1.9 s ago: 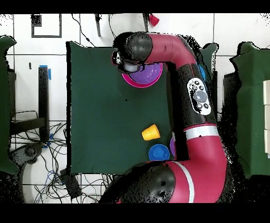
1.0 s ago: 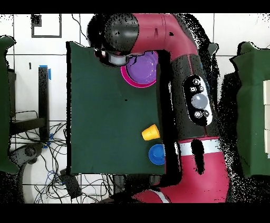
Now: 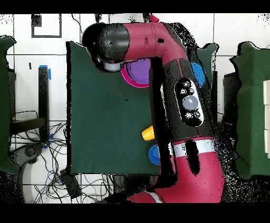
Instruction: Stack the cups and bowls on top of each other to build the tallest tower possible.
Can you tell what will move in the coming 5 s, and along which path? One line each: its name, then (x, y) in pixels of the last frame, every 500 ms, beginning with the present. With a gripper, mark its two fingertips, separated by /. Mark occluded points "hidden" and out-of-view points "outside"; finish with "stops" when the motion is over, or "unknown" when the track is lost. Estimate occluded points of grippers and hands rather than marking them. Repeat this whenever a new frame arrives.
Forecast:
gripper: (106, 59)/(117, 59) (106, 57)/(116, 57) (109, 59)/(119, 60) (110, 65)/(119, 66) (115, 68)/(124, 69) (120, 68)/(129, 69) (124, 65)/(134, 66) (123, 62)/(132, 63) (120, 62)/(129, 64) (116, 61)/(126, 63) (115, 60)/(125, 62)

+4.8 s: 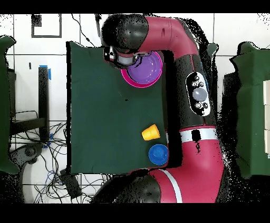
gripper: (115, 61)/(125, 62) (117, 59)/(127, 60) (120, 53)/(130, 54) (121, 53)/(132, 55) (118, 53)/(129, 54) (117, 53)/(127, 55) (116, 55)/(126, 57) (127, 51)/(136, 53) (138, 45)/(148, 45) (137, 41)/(147, 41) (129, 38)/(139, 38)

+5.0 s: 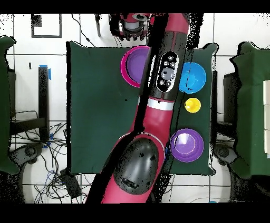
gripper: (129, 38)/(139, 38) (126, 39)/(136, 39) (122, 42)/(132, 42) (119, 48)/(129, 47) (120, 51)/(130, 50) (123, 51)/(132, 50) (126, 48)/(135, 47) (129, 49)/(139, 48) (133, 50)/(142, 49) (128, 51)/(137, 50) (122, 57)/(131, 56)

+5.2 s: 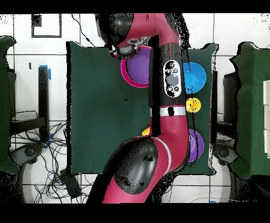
gripper: (121, 58)/(130, 57) (122, 58)/(131, 57) (125, 61)/(134, 59) (127, 63)/(135, 61) (127, 63)/(135, 62) (124, 69)/(132, 67) (119, 73)/(128, 71) (119, 70)/(128, 68) (119, 73)/(128, 72) (130, 89)/(138, 88) (144, 97)/(154, 96)

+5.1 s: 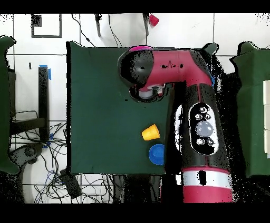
gripper: (146, 97)/(156, 96) (154, 93)/(164, 93) (154, 93)/(164, 93) (153, 92)/(164, 92) (157, 90)/(167, 91) (156, 96)/(166, 96) (154, 100)/(163, 101) (154, 101)/(162, 102) (155, 100)/(164, 101) (160, 97)/(169, 97) (158, 94)/(167, 94)

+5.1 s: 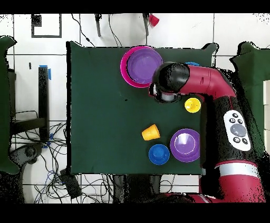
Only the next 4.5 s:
gripper: (157, 94)/(166, 95) (152, 92)/(161, 93) (150, 93)/(159, 94) (151, 92)/(159, 94) (153, 90)/(162, 92) (159, 87)/(168, 88) (168, 75)/(176, 77) (169, 73)/(177, 75) (171, 72)/(180, 73) (174, 66)/(183, 68)

